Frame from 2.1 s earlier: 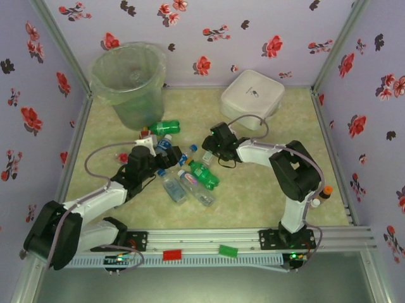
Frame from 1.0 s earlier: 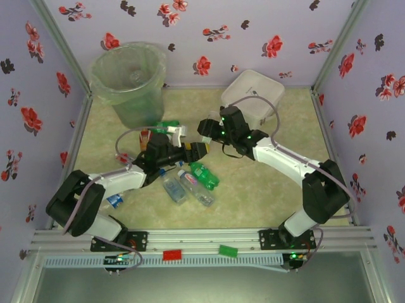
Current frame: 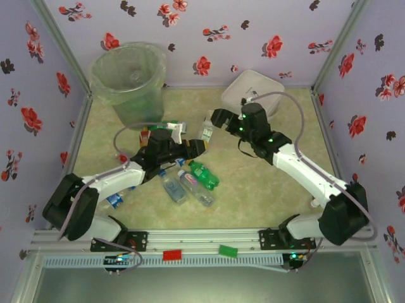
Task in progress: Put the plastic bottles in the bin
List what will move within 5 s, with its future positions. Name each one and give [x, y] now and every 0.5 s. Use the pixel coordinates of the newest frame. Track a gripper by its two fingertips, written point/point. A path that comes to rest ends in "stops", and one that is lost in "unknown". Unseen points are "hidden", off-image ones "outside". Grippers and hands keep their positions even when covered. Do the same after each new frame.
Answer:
clear bottle with white and green label: [206, 131] [166, 77] [121, 48] [129, 61] hidden hidden hidden hidden hidden hidden hidden
green bottle with yellow cap: [204, 174] [204, 174] [204, 174] [204, 174] [204, 174] [204, 174] [205, 173] [206, 170] [204, 160] [199, 146] [196, 144]
robot's left gripper: [199, 144]/[206, 143] [159, 95]/[171, 95] [117, 66]/[130, 63] [121, 75]/[136, 72] [115, 73]/[139, 68] [138, 117]/[158, 112] [154, 144]/[169, 136] [155, 145]/[170, 137] [162, 145]/[176, 136] [178, 137]/[192, 131] [183, 134]/[192, 130]
robot's right gripper: [215, 115]/[234, 123] [225, 136]/[244, 143] [223, 138]/[241, 145] [224, 139]/[242, 146] [216, 147]/[237, 148] [196, 166]/[214, 159] [197, 176]/[211, 168] [203, 177]/[214, 170] [202, 168]/[212, 161] [194, 152]/[204, 146] [190, 152]/[200, 147]

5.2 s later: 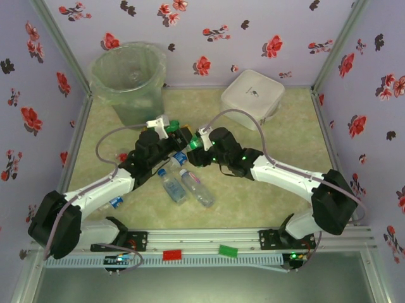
green bottle with yellow cap: [195, 143] [193, 143] [174, 111] [144, 77] [131, 68] [138, 72] [142, 72] stops
clear bottle with white cap and pink label: [197, 188] [197, 188] [197, 188] [197, 188] [197, 188] [197, 188] [197, 188] [197, 188] [199, 187] [197, 175] [195, 160]
robot's left gripper: [186, 132]/[191, 129] [186, 132]/[190, 130] [169, 107]/[175, 105] [125, 49]/[132, 47] [116, 52]/[123, 50] [111, 55]/[134, 48] [119, 88]/[139, 79] [154, 145]/[170, 136] [155, 145]/[170, 135] [155, 145]/[169, 134] [160, 142]/[174, 132]
robot's right gripper: [189, 153]/[199, 147] [184, 156]/[200, 147] [191, 149]/[212, 139] [198, 147]/[220, 139] [203, 151]/[225, 142] [204, 151]/[226, 143] [195, 165]/[215, 155] [192, 188]/[207, 177] [196, 195]/[209, 185] [199, 193]/[208, 187] [197, 171]/[205, 167]

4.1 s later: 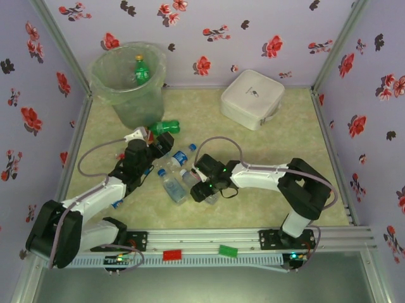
clear bottle with white cap and pink label: [199, 187] [197, 172] [194, 157] [191, 143] [186, 131] [180, 119] [142, 72] [124, 67] [126, 75] [130, 80] [133, 84]
robot's left gripper: [155, 145]/[170, 135] [155, 145]/[169, 134] [164, 139]/[178, 130] [182, 141]/[195, 134] [189, 137]/[195, 133] [179, 115]/[187, 112] [130, 44]/[141, 41] [108, 58]/[117, 52] [109, 62]/[126, 48] [101, 70]/[119, 56] [127, 129]/[144, 120]
robot's right gripper: [196, 195]/[209, 186] [199, 192]/[207, 187] [195, 166]/[203, 162] [188, 157]/[196, 154] [187, 157]/[197, 153] [190, 153]/[208, 146] [202, 150]/[222, 145] [206, 151]/[227, 147] [208, 152]/[229, 148] [205, 156]/[225, 151] [182, 176]/[201, 167]

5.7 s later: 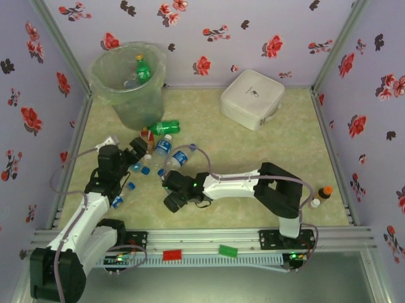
pale blue bottle with blue cap: [173, 187] [175, 185] [185, 155] [186, 144] [185, 142] [185, 141] [159, 88] [129, 58] [132, 74] [133, 84] [133, 87]
robot's left gripper: [127, 153]/[142, 141] [128, 153]/[142, 140] [150, 139]/[164, 130] [174, 138]/[189, 131] [180, 134]/[189, 129] [179, 133]/[187, 129] [150, 78]/[160, 74] [117, 49]/[127, 43] [112, 61]/[129, 47] [98, 81]/[117, 67] [107, 168]/[125, 152]
robot's right gripper: [172, 201]/[186, 187] [178, 198]/[185, 190] [187, 167]/[196, 161] [184, 159]/[193, 153] [183, 156]/[191, 151] [180, 156]/[197, 146] [201, 147]/[222, 140] [215, 144]/[238, 140] [218, 145]/[242, 141] [217, 148]/[240, 144] [210, 152]/[231, 148]

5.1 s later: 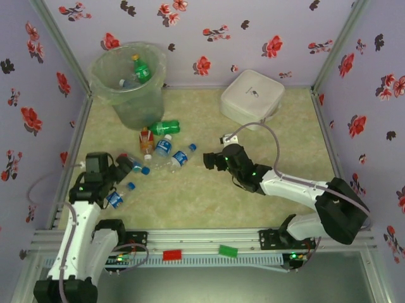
clear bottle with blue label and blue cap: [116, 198] [116, 198] [116, 198] [116, 198] [113, 193] [96, 148] [96, 72] [121, 58] [133, 66] [146, 74] [146, 74]
robot's left gripper: [109, 181]/[126, 163] [112, 202]/[117, 179] [117, 205]/[115, 182] [120, 209]/[117, 188] [120, 207]/[118, 195] [96, 157]/[98, 145] [96, 70]/[104, 61] [124, 64]/[131, 56] [126, 67]/[140, 51] [113, 101]/[128, 86] [117, 162]/[127, 143]
robot's right gripper: [209, 153]/[230, 149] [207, 154]/[228, 150] [206, 152]/[227, 149] [205, 152]/[226, 149] [205, 152]/[226, 149] [205, 152]/[226, 149] [206, 153]/[227, 149] [207, 152]/[228, 149] [207, 152]/[229, 149] [206, 150]/[227, 147] [201, 149]/[223, 146]

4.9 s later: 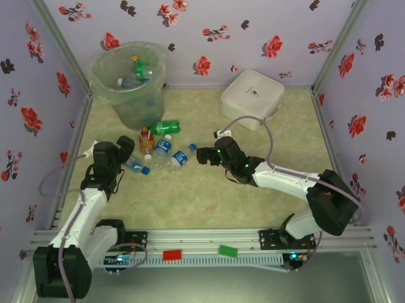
clear bottle with red flower label: [132, 162] [132, 162] [132, 162] [131, 163] [122, 129] [112, 89] [107, 62] [114, 72] [118, 78] stops
robot's left gripper: [116, 159]/[127, 141] [122, 172]/[131, 153] [127, 169]/[137, 151] [125, 171]/[134, 157] [118, 161]/[124, 152] [94, 97]/[104, 89] [106, 58]/[117, 52] [109, 72]/[128, 59] [109, 87]/[129, 76] [154, 139]/[170, 135] [177, 151]/[194, 154]
robot's right gripper: [202, 150]/[223, 147] [201, 149]/[222, 147] [201, 150]/[223, 147] [203, 151]/[224, 148] [204, 151]/[225, 148] [203, 150]/[225, 149] [204, 149]/[225, 148] [206, 150]/[227, 149] [205, 151]/[226, 150] [207, 146]/[228, 147] [219, 145]/[240, 149]

